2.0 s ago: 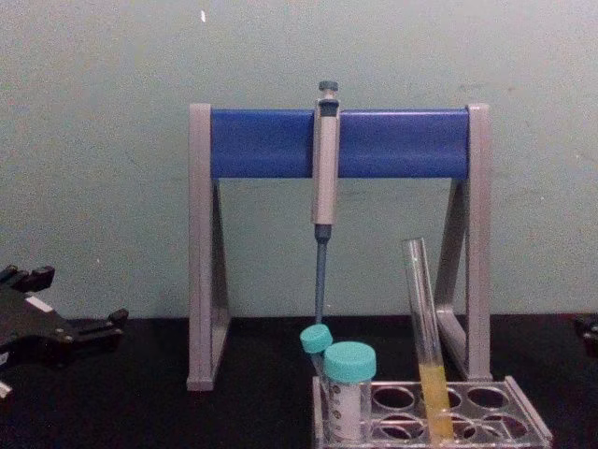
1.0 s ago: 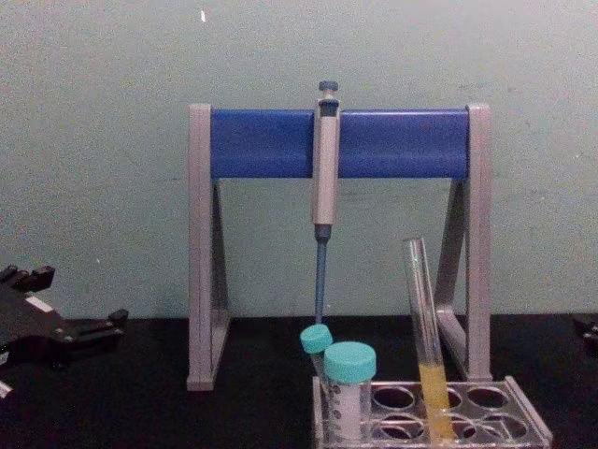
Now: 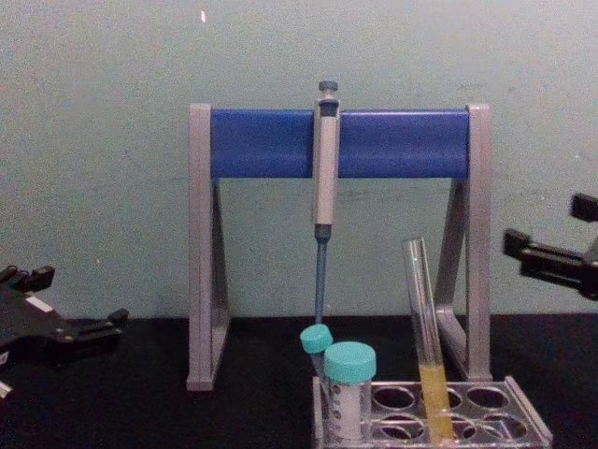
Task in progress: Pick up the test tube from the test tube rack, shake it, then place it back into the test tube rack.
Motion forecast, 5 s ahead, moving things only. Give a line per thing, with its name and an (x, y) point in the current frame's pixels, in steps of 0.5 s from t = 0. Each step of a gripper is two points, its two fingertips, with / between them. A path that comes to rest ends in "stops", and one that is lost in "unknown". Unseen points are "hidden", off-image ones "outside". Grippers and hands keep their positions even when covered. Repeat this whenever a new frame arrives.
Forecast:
glass test tube with yellow liquid: (429, 348) (429, 348) (429, 348) (429, 348) (429, 348) (429, 348) (429, 348) (431, 347) (433, 339) (446, 291) (482, 193)
robot's right gripper: (509, 238)/(575, 200) (429, 257)/(486, 222) (393, 289)/(446, 258) (385, 305)/(438, 276) (388, 307)/(441, 278) (391, 304)/(436, 279) (405, 296)/(424, 285) (410, 294)/(423, 287) (410, 293)/(423, 286) (423, 232)/(436, 227) (475, 132)/(490, 127)

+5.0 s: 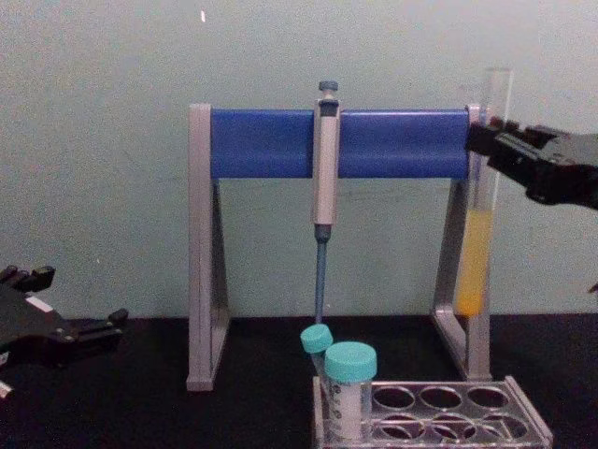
glass test tube with yellow liquid: (482, 193) (505, 187) (489, 189) (474, 210) (558, 228) (524, 201) (490, 174) (516, 197) (542, 220) (501, 205) (462, 207)
robot's right gripper: (475, 132)/(490, 127) (497, 128)/(513, 123) (481, 131)/(496, 126) (466, 145)/(478, 140) (541, 163)/(554, 155) (541, 131)/(557, 124) (484, 114)/(498, 110) (467, 138)/(479, 135) (527, 163)/(540, 158) (493, 141)/(506, 137) (447, 138)/(458, 136)

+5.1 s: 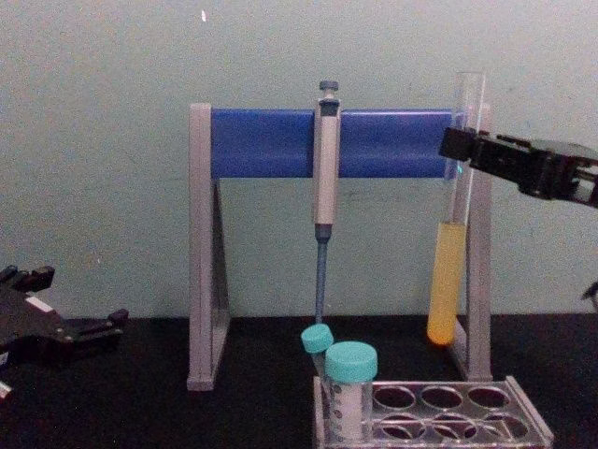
glass test tube with yellow liquid: (455, 209) (526, 225) (536, 202) (491, 188) (497, 197) (504, 201) (484, 216) (462, 240) (450, 265) (445, 283) (442, 297)
robot's right gripper: (450, 139)/(460, 137) (517, 159)/(529, 155) (522, 140)/(537, 133) (478, 113)/(491, 112) (488, 117)/(498, 117) (503, 131)/(514, 129) (478, 140)/(490, 136) (450, 177)/(462, 172) (437, 201)/(448, 196) (433, 219)/(445, 213) (429, 234)/(441, 228)

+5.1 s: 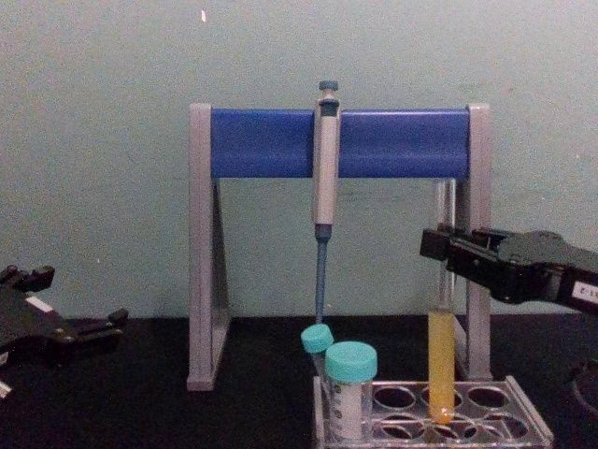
glass test tube with yellow liquid: (442, 300) (438, 318) (434, 332) (434, 339) (434, 342) (434, 346) (434, 347) stops
robot's right gripper: (428, 238)/(439, 233) (421, 256)/(432, 250) (417, 271)/(428, 265) (416, 281)/(428, 274) (415, 288)/(426, 281) (415, 294)/(426, 287) (415, 294)/(426, 287) (415, 294)/(426, 286) (409, 296)/(428, 283) (397, 303)/(438, 277) (396, 305)/(442, 276)

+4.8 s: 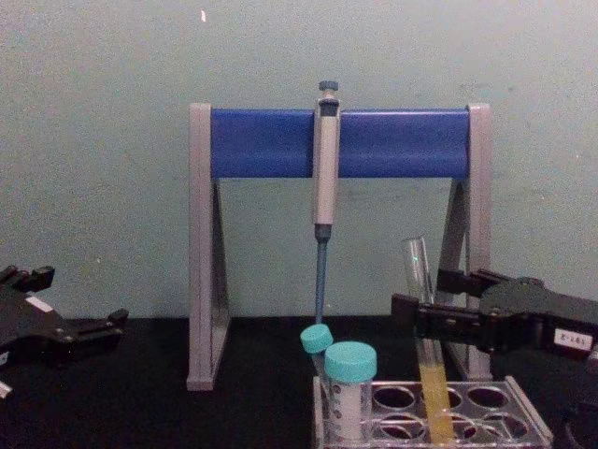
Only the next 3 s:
robot's right gripper: (396, 305)/(442, 276) (397, 298)/(444, 267) (459, 197)/(521, 169) (559, 242)/outside (564, 302)/outside stops

